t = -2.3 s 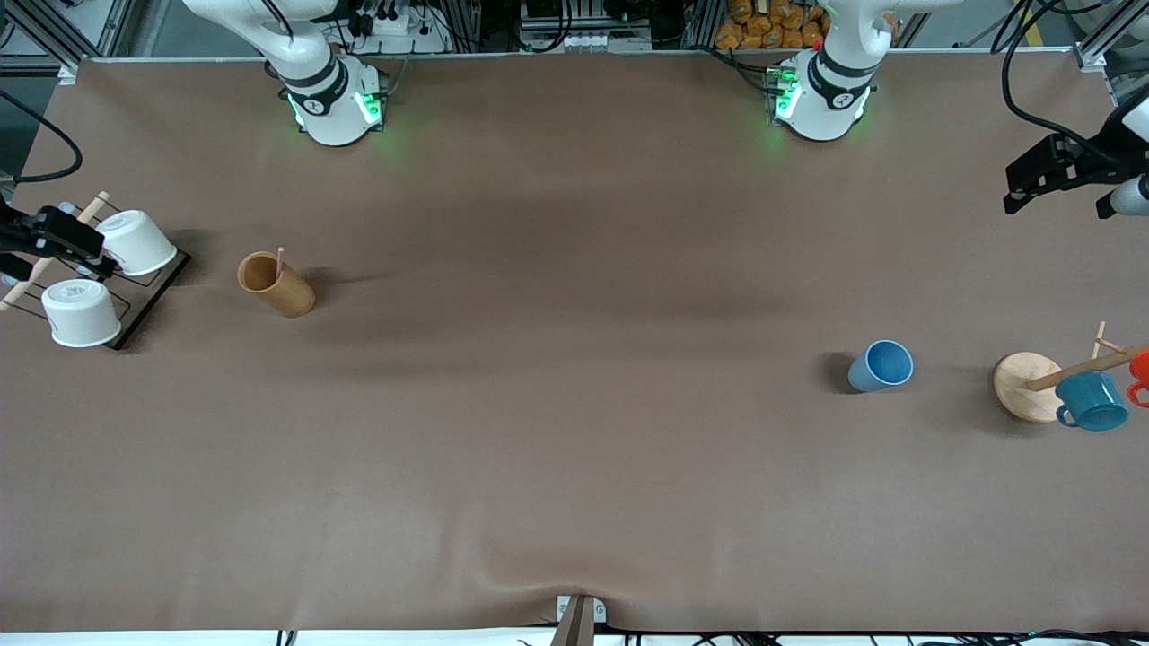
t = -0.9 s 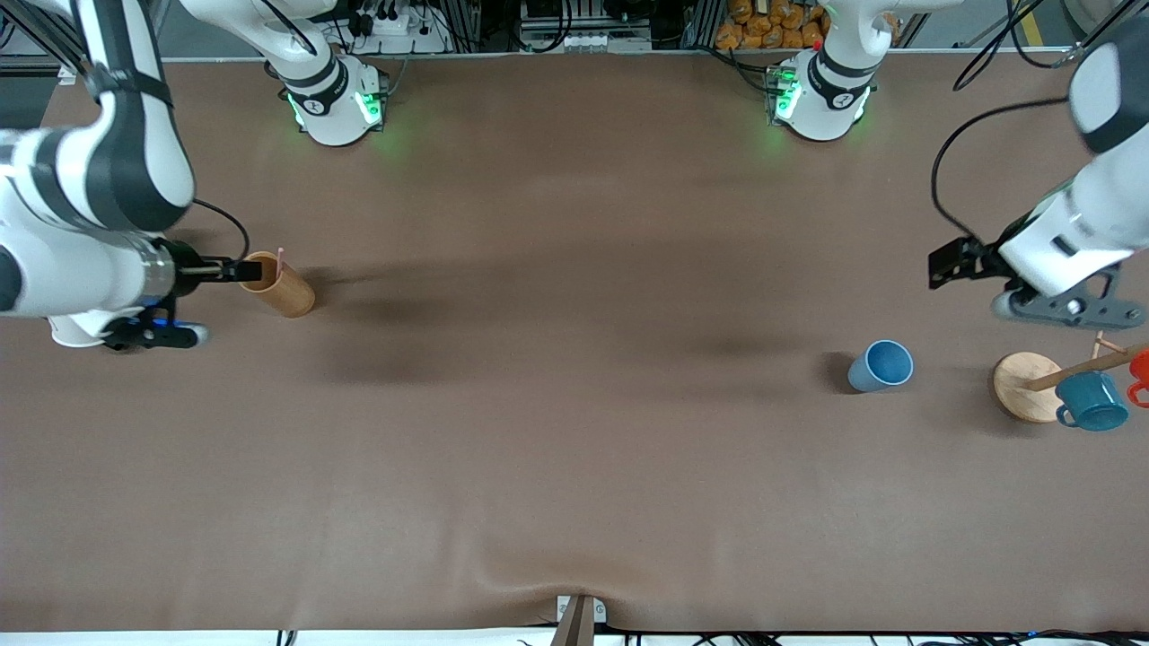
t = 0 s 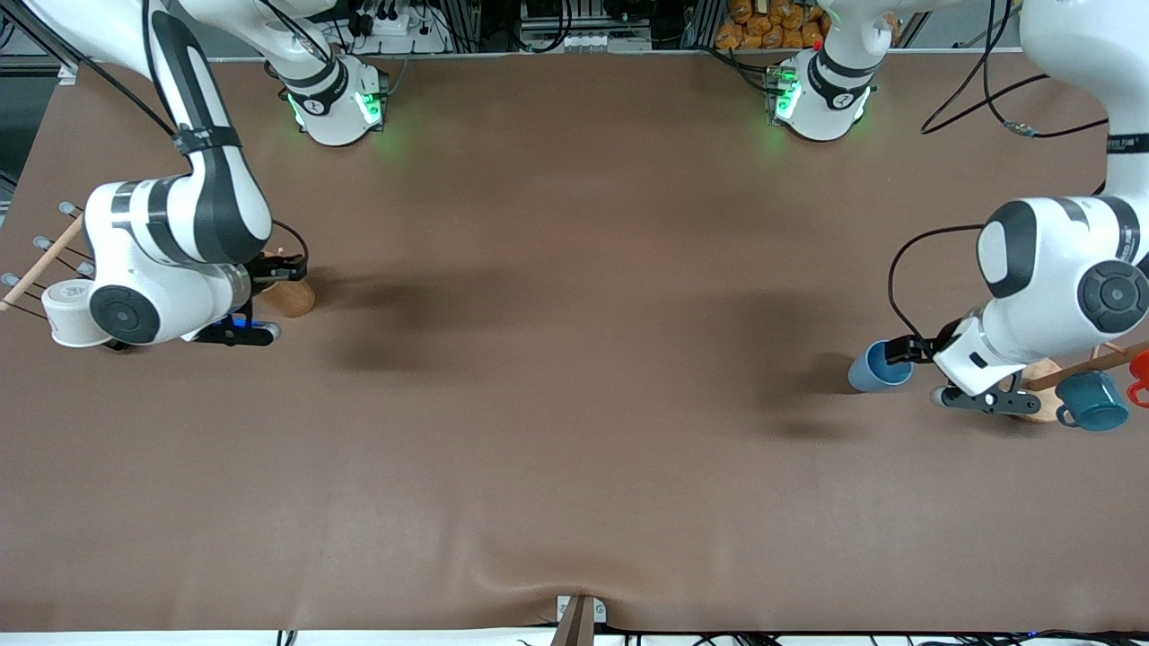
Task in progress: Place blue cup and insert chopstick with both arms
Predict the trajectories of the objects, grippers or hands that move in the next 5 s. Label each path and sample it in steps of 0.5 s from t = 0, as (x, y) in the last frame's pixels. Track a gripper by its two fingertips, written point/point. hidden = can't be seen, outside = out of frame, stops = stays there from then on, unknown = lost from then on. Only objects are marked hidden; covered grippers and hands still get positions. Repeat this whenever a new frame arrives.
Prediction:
blue cup: (882, 366) (882, 366) (882, 366) (878, 366) (860, 362) (803, 350) (752, 338) (708, 327) (660, 318) (603, 316) (583, 312)
robot's left gripper: (891, 361)/(946, 366) (882, 374)/(933, 377) (878, 368)/(927, 371) (889, 368)/(907, 369) (887, 373)/(890, 373) (829, 357)/(832, 358) (785, 343)/(787, 344) (735, 326)/(738, 326) (674, 315)/(677, 315) (620, 313)/(622, 312) (590, 307)/(603, 303)
robot's right gripper: (265, 257)/(300, 259) (269, 252)/(298, 254) (268, 252)/(290, 253) (270, 251)/(288, 252) (273, 250)/(282, 250) (267, 248)/(288, 249) (269, 242)/(288, 244) (277, 238)/(285, 239) (276, 238)/(282, 239) (266, 236)/(272, 236) (250, 226)/(256, 227)

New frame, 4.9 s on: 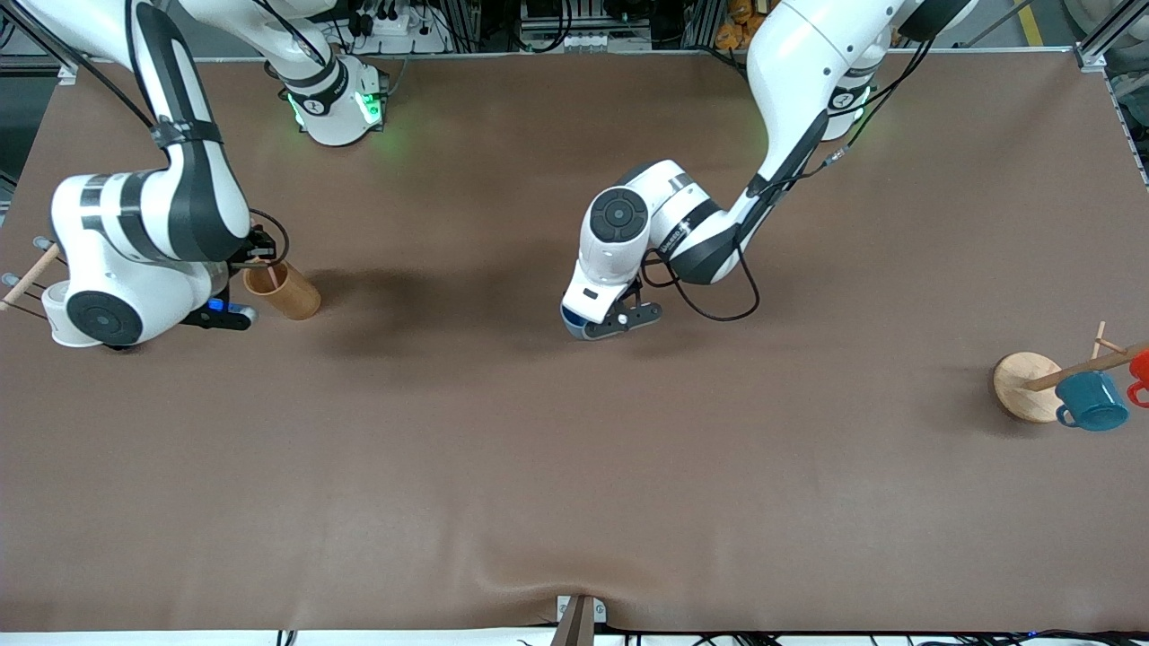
pink chopstick: (269, 269) (242, 254) (307, 243) (401, 249) (497, 260) (569, 272) (580, 280) stops
robot's left gripper: (594, 307)/(601, 304) (589, 325)/(630, 311) (687, 326)/(744, 304) (811, 322)/(878, 307) (932, 298)/(1004, 291) (982, 280)/(1060, 280) (986, 260)/(1067, 260) (974, 250)/(1053, 251) (978, 242)/(1057, 241) stops
robot's right gripper: (255, 229)/(261, 230) (223, 215)/(230, 216) (278, 203)/(284, 205) (440, 213)/(445, 216) (530, 223)/(534, 227) (568, 242)/(573, 246) (584, 248)/(595, 261) (524, 240)/(563, 280) (413, 276)/(456, 312) (279, 328)/(334, 342) (125, 338)/(190, 331)

